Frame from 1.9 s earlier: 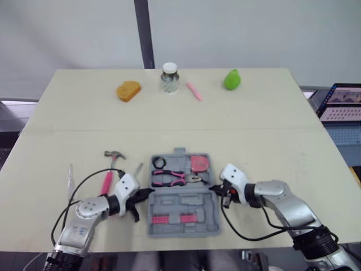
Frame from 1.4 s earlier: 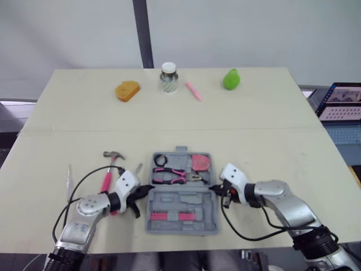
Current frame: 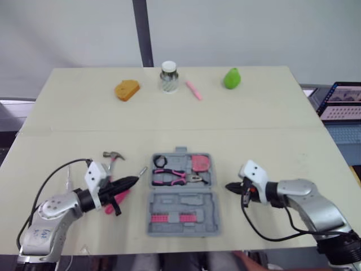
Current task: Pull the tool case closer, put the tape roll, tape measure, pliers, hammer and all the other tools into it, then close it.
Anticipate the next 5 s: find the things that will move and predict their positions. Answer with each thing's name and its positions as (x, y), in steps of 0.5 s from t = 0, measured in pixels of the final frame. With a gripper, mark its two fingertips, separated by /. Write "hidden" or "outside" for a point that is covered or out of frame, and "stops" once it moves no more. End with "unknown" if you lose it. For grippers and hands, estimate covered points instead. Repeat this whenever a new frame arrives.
grey tool case: (183, 194) (186, 195) (188, 196) stops
clear tester screwdriver: (69, 184) (71, 183) (74, 183) (75, 182) (77, 179) stops
pink-handled hammer: (108, 179) (110, 178) (113, 178) (113, 177) (116, 175) stops
left gripper: (139, 177)/(139, 179) (117, 195)/(125, 205) (95, 212)/(112, 230) (81, 216)/(104, 227) (69, 211)/(96, 212) (65, 203)/(91, 202) (67, 193)/(92, 191) (69, 183)/(92, 180) (73, 177)/(89, 175) (78, 174)/(84, 173) (77, 175)/(81, 174)
right gripper: (225, 186)/(225, 187) (234, 192)/(232, 204) (242, 198)/(240, 220) (246, 191)/(241, 218) (245, 183)/(238, 211) (244, 181)/(237, 210) (244, 180)/(236, 208) (245, 179)/(236, 206) (245, 178)/(236, 205) stops

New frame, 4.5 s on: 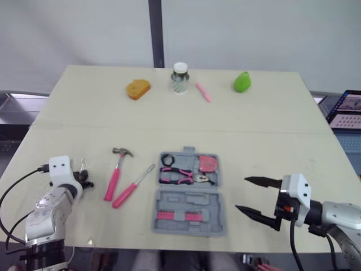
clear tester screwdriver: (81, 177) (78, 178) (110, 169) (142, 163) (171, 171) (185, 184) (185, 192) (185, 193) (186, 194) (187, 194) (188, 190)
left gripper: (78, 174)/(84, 173) (77, 175)/(81, 174) (112, 166)/(115, 167) (147, 160)/(149, 163) (175, 169)/(176, 172) (189, 183)/(190, 186) (188, 191)/(189, 194) (190, 192)/(191, 195) (192, 193)/(192, 196) (194, 191)/(194, 197) (195, 182)/(197, 197)
right gripper: (244, 178)/(235, 205) (243, 177)/(234, 204) (245, 177)/(236, 204) (247, 179)/(238, 206) (247, 184)/(239, 211) (248, 187)/(241, 215) (250, 189)/(242, 218) (251, 191)/(243, 220) (252, 193)/(244, 222) stops

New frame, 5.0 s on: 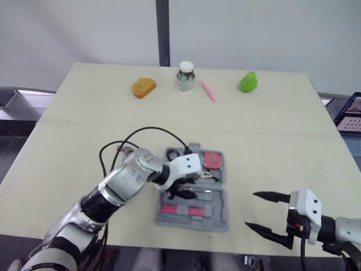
left gripper: (195, 182)/(197, 197) (195, 181)/(196, 183) (191, 183)/(191, 185) (191, 188)/(191, 190) (191, 189)/(191, 190) (192, 189)/(192, 191) (193, 190)/(193, 192) (195, 191)/(195, 193) (191, 189)/(191, 191) (157, 164)/(157, 166) (111, 188)/(119, 194)
right gripper: (253, 194)/(245, 222) (253, 193)/(244, 222) (253, 194)/(245, 222) (255, 195)/(246, 224) (255, 194)/(247, 223) (255, 193)/(247, 222) (256, 191)/(246, 219) (256, 190)/(245, 218) (254, 187)/(244, 215) (252, 182)/(242, 209) (252, 191)/(243, 218)

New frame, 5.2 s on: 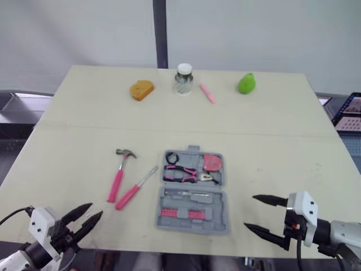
pink-handled hammer: (119, 175) (117, 177) (118, 176) (119, 175) (119, 174) (121, 173) (122, 173) (123, 172) (109, 169) (102, 163) (128, 169)
left gripper: (92, 203)/(103, 211) (94, 203)/(114, 220) (82, 177)/(109, 181) (98, 169)/(121, 169) (109, 163)/(130, 161) (115, 162)/(135, 160) (120, 161)/(139, 159) (125, 159)/(134, 158) (116, 153)/(121, 154) (118, 145)/(122, 148) (152, 157)/(153, 160)
right gripper: (252, 196)/(244, 223) (254, 198)/(245, 225) (253, 184)/(245, 211) (252, 183)/(244, 210) (253, 183)/(244, 210) (254, 183)/(245, 210) (256, 184)/(246, 211) (256, 184)/(246, 211) (255, 183)/(245, 210) (253, 180)/(244, 206) (251, 182)/(242, 210)

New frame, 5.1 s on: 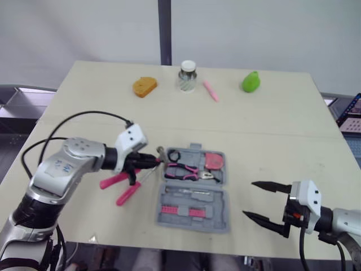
pink-handled hammer: (134, 171) (162, 177) (175, 185) (187, 194) (190, 198) (190, 200) (190, 200) stops
left gripper: (159, 160)/(160, 164) (188, 173)/(189, 177) (199, 183)/(199, 187) (209, 194)/(209, 197) (212, 199)/(212, 203) (212, 201)/(212, 205) (212, 201)/(212, 205) (212, 197)/(212, 201) (211, 187)/(211, 191) (210, 178)/(210, 180) (205, 187)/(205, 189)
right gripper: (251, 183)/(242, 211) (248, 185)/(239, 213) (256, 191)/(247, 220) (263, 196)/(255, 226) (264, 199)/(256, 229) (264, 199)/(255, 229) (263, 201)/(254, 230) (262, 201)/(253, 230) (260, 198)/(252, 228) (258, 196)/(250, 226) (259, 195)/(250, 225)

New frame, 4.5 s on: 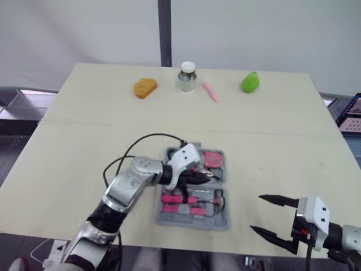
left gripper: (210, 178)/(210, 180) (205, 187)/(205, 189) (199, 196)/(199, 198) (199, 199)/(199, 200) (200, 199)/(200, 201) (199, 200)/(199, 202) (199, 202)/(199, 203) (200, 202)/(200, 204) (195, 198)/(195, 200) (175, 185)/(175, 186) (154, 180)/(154, 182)
right gripper: (258, 196)/(250, 226) (259, 195)/(250, 225) (259, 195)/(250, 224) (262, 196)/(253, 225) (264, 196)/(254, 225) (264, 195)/(255, 224) (264, 194)/(255, 223) (264, 193)/(255, 222) (261, 190)/(253, 219) (254, 188)/(246, 217) (252, 187)/(244, 217)

